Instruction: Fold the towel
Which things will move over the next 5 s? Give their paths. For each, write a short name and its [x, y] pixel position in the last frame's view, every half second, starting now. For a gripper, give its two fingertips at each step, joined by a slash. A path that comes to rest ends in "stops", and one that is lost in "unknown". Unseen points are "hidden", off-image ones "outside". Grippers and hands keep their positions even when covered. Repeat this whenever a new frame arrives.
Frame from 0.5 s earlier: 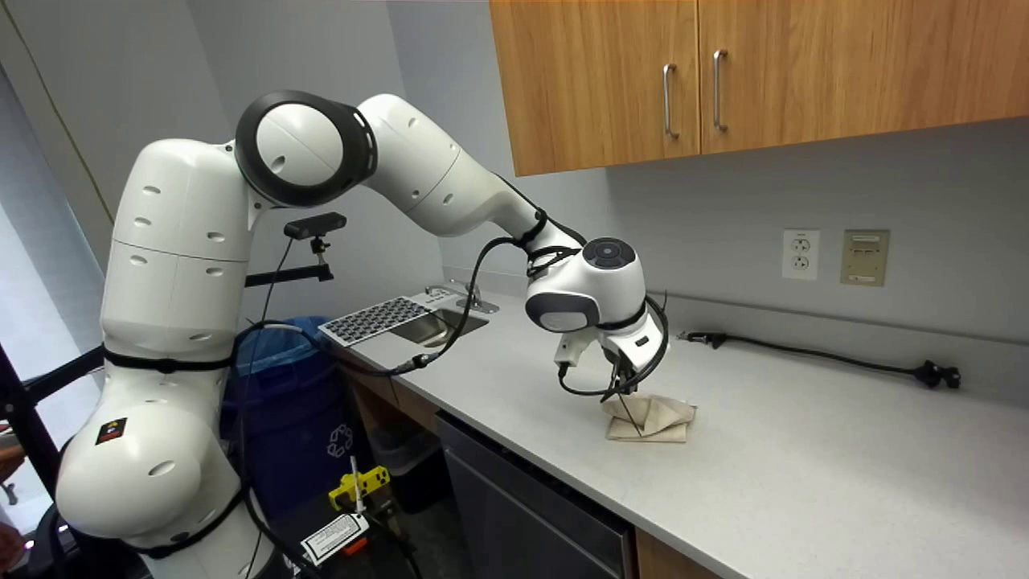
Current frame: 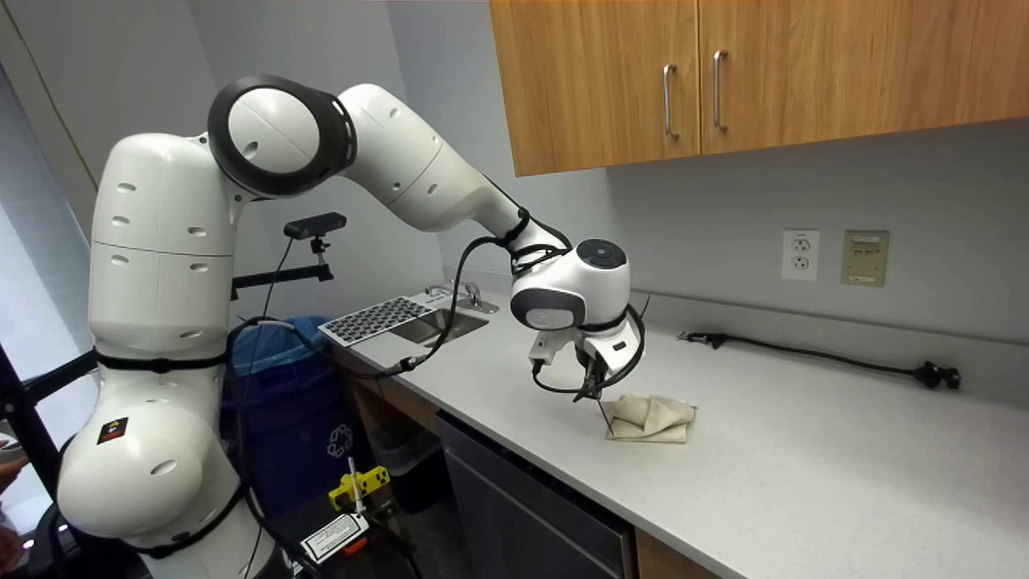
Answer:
gripper: [596, 397]/[596, 397] [592, 413]/[592, 413] [604, 419]/[604, 419] [617, 412]/[617, 412] [633, 412]/[633, 411] [626, 416]/[626, 415] [613, 414]/[613, 414] [607, 419]/[607, 419] [602, 423]/[602, 422] [618, 417]/[618, 417] [633, 412]/[633, 411]

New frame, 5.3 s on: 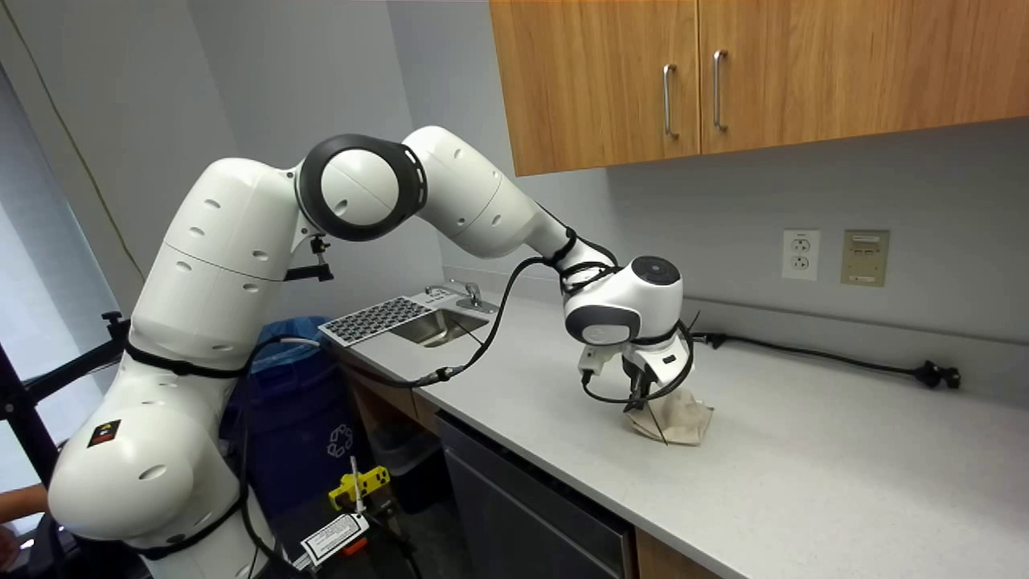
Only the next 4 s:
gripper: [638, 408]/[638, 407] [637, 402]/[637, 402] [625, 385]/[625, 385] [599, 371]/[599, 370] [620, 348]/[619, 345] [627, 332]/[615, 314] [623, 323]/[605, 295] stops

